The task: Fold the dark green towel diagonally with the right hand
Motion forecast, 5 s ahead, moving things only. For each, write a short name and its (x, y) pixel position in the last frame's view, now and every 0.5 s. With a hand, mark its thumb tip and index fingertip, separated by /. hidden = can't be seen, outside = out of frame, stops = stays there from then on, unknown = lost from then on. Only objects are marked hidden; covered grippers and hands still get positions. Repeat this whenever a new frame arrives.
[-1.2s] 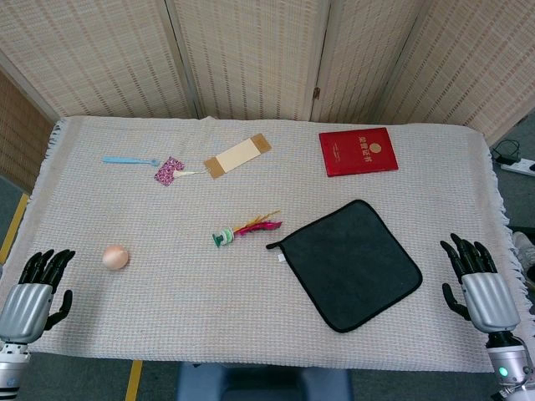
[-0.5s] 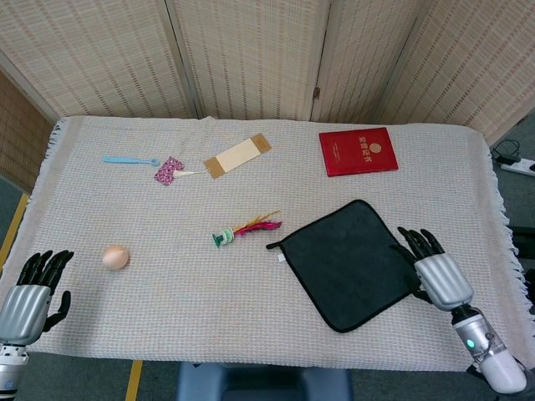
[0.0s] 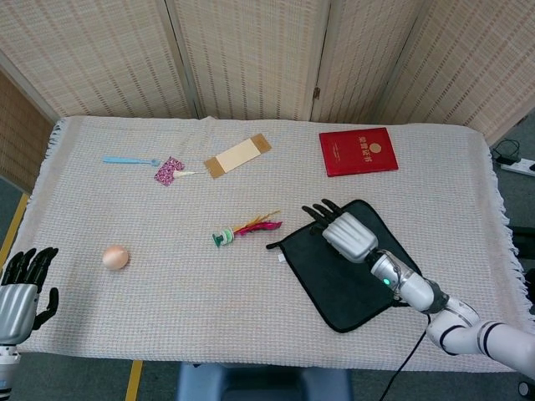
dark green and yellow towel: (351, 265) (351, 265) (351, 265) (351, 265) (352, 265) (353, 265) (355, 265) (360, 266) (367, 267) (372, 268) (376, 268)
left robot hand: (54, 289)/(57, 249) (45, 286)/(46, 246) (39, 283)/(38, 243) (38, 283)/(38, 242) (37, 283)/(37, 243) (38, 284)/(38, 243) (41, 285)/(42, 245) (46, 286)/(47, 246) (55, 287)/(58, 248) (58, 287)/(62, 249) (60, 287)/(63, 249)
right robot hand: (317, 238)/(311, 230) (282, 240)/(280, 229) (268, 246)/(269, 235) (268, 247)/(269, 240) (273, 242)/(272, 237) (281, 237)/(279, 232) (297, 239)/(295, 234) (337, 254)/(335, 248) (377, 264)/(375, 258) (400, 270)/(398, 262) (414, 274)/(412, 265)

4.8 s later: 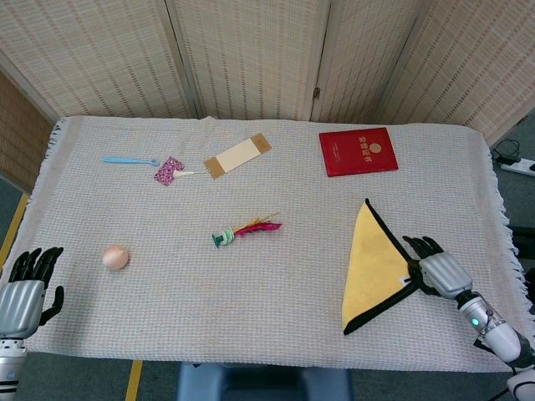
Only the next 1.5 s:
right robot hand: (412, 273)/(410, 265) (416, 274)/(415, 265) (424, 278)/(410, 258) (427, 276)/(420, 240)

